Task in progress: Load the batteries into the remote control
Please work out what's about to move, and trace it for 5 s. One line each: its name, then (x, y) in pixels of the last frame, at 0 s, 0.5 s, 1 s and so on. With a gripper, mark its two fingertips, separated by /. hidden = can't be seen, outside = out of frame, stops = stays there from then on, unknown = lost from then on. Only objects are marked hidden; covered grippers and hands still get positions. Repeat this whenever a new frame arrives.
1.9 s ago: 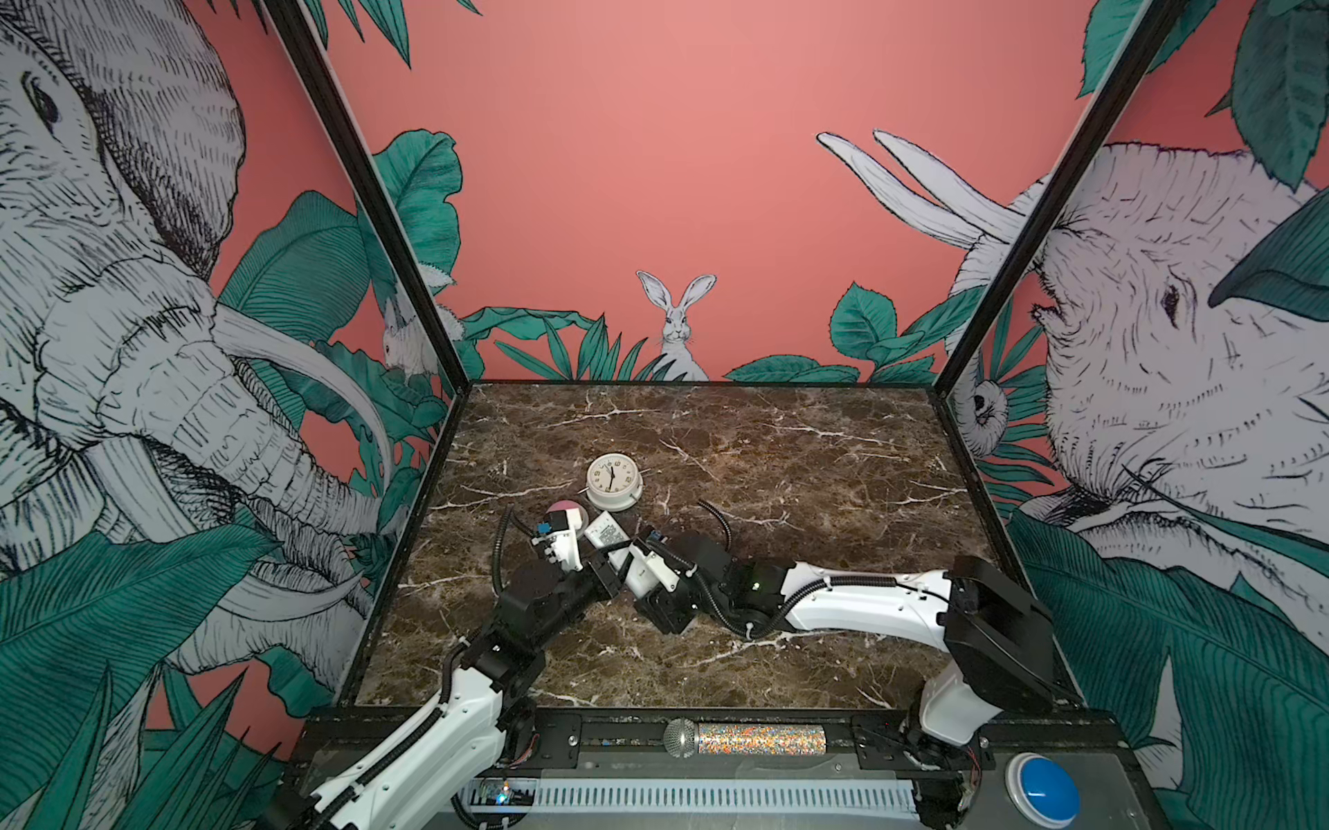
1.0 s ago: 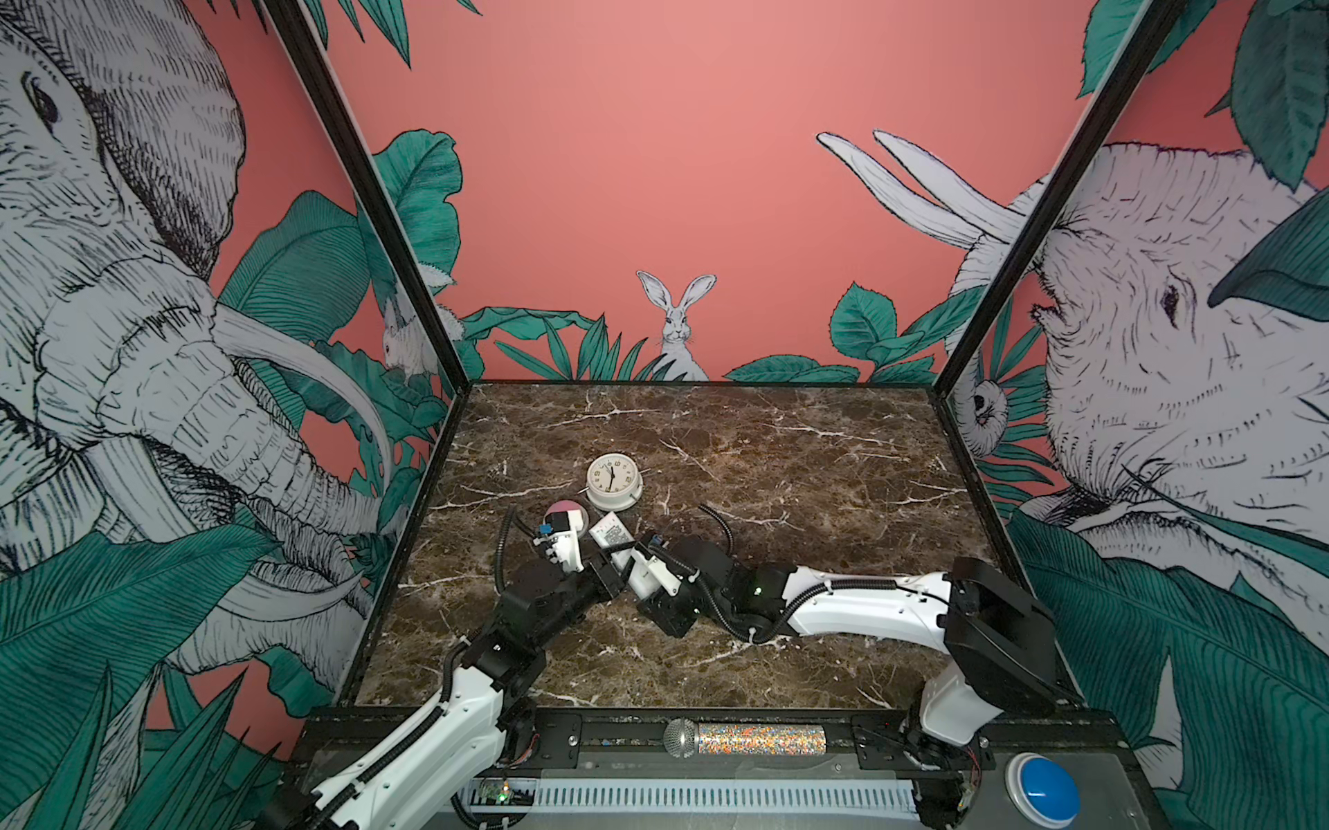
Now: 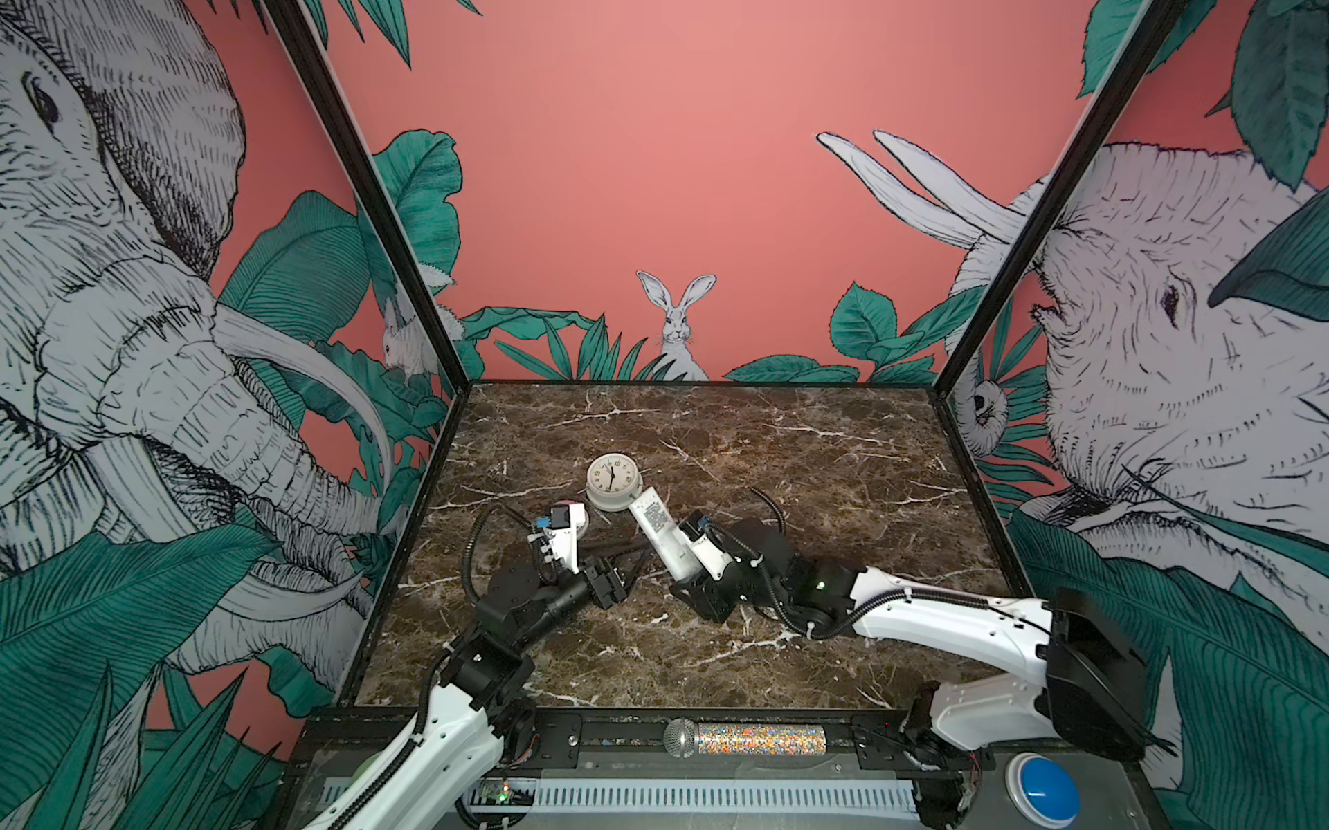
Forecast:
white remote control: (667, 537) (667, 550) (667, 562) (666, 568) (664, 569) (664, 569) (665, 566) (667, 562) (654, 563) (642, 564) (631, 571)
left gripper: (644, 544)/(644, 564) (652, 573)/(652, 587) (658, 579)/(660, 592) (665, 581)/(667, 591) (670, 580)/(671, 588) (672, 577)/(672, 586) (675, 569)/(673, 578) (677, 560)/(673, 571) (667, 554)/(658, 568) (656, 547)/(643, 565) (644, 551)/(625, 561)
right gripper: (673, 589)/(700, 575) (675, 606)/(698, 591) (673, 623)/(690, 607) (672, 631)/(687, 614) (671, 633)/(687, 616) (671, 633)/(687, 616) (672, 633)/(688, 616) (673, 633)/(689, 616) (694, 622)/(717, 627) (714, 612)/(744, 637) (715, 602)/(750, 636)

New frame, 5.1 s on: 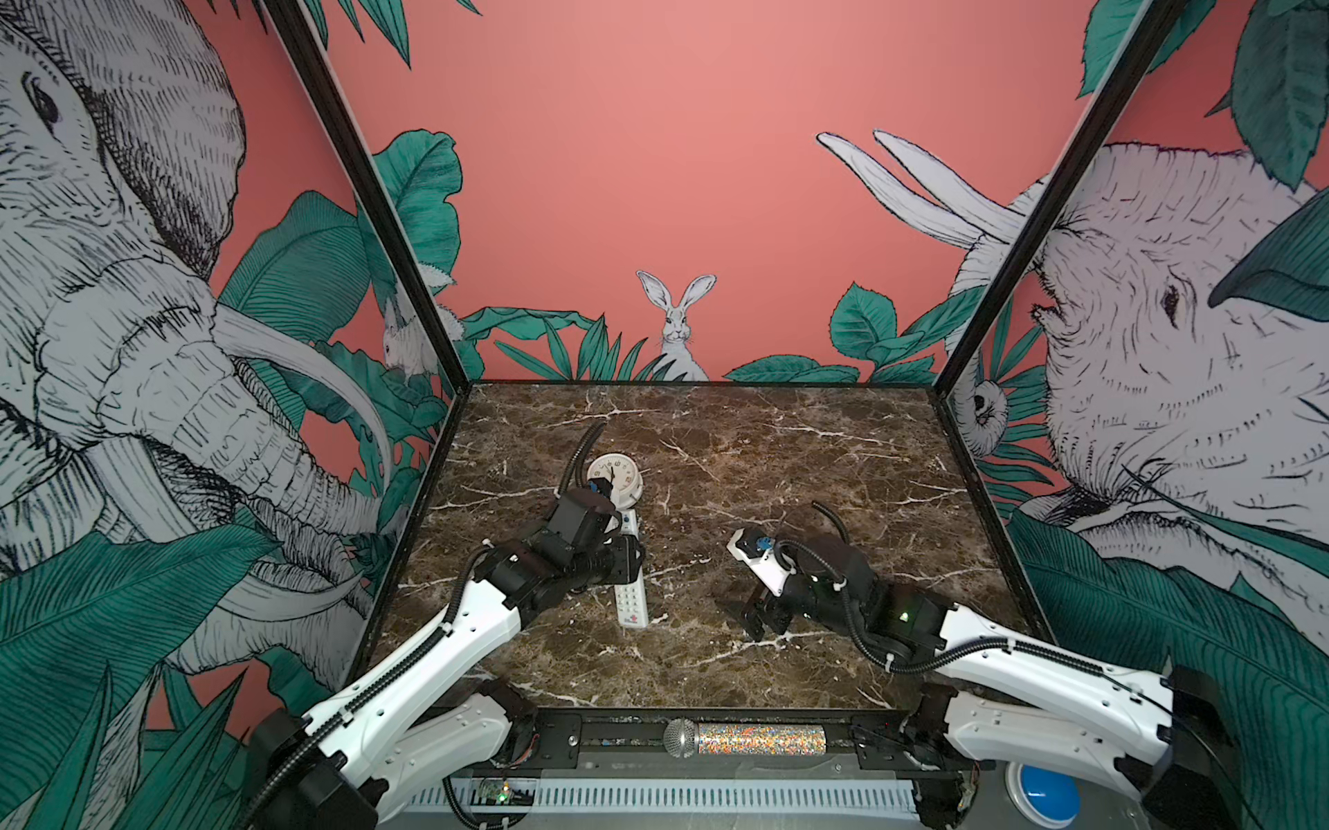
white remote control: (629, 573) (638, 589) stops
left gripper: (642, 552)/(621, 560) (654, 581)/(623, 581) (658, 586)/(621, 586) stops

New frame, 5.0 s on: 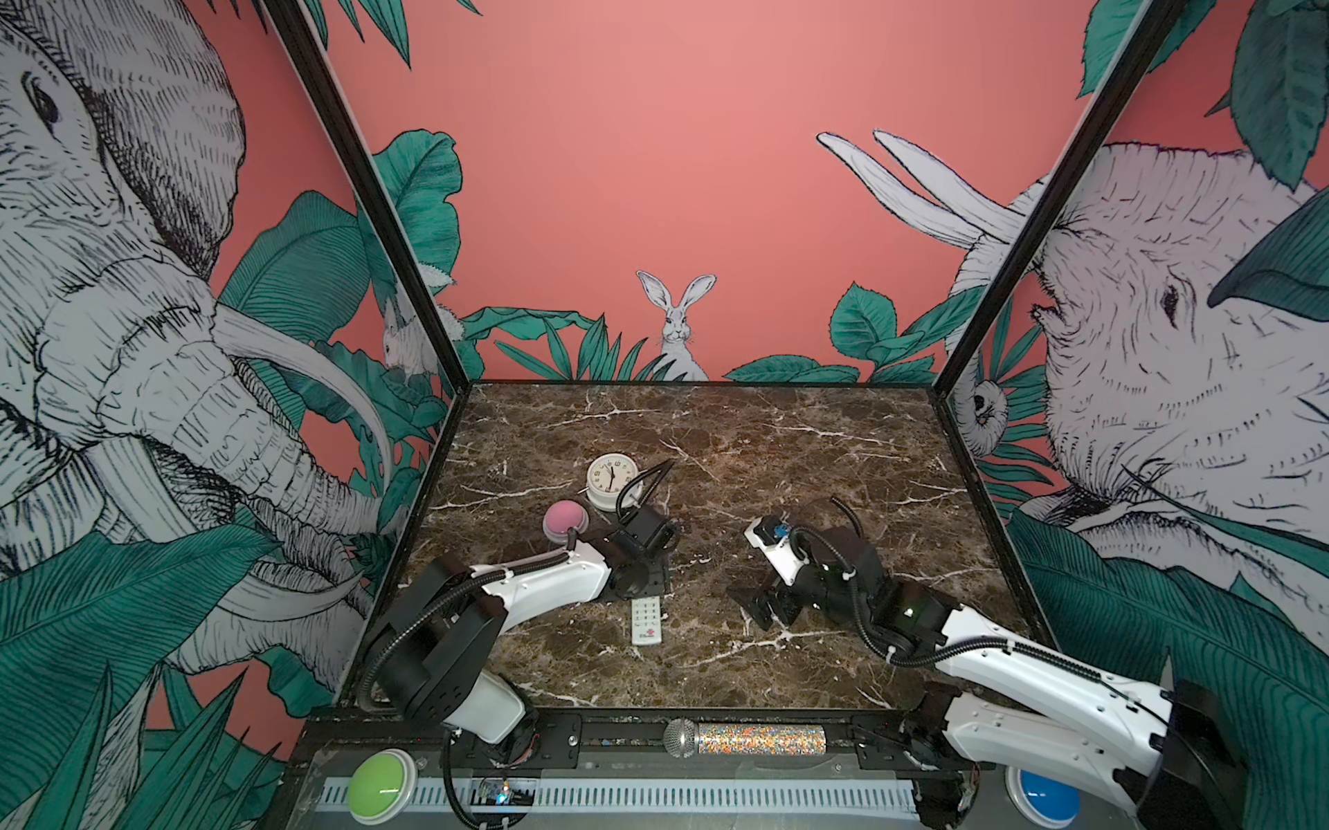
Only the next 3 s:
left gripper: (667, 591)/(621, 591) (627, 569)/(596, 564) (514, 560)/(526, 558) (467, 569)/(494, 571) (476, 549)/(512, 550) (486, 524)/(541, 524) (494, 500)/(565, 498)
right gripper: (729, 591)/(766, 627) (781, 560)/(797, 596) (837, 551)/(852, 584) (868, 544)/(878, 577) (862, 534)/(876, 564) (858, 524)/(875, 551) (856, 513)/(874, 535)

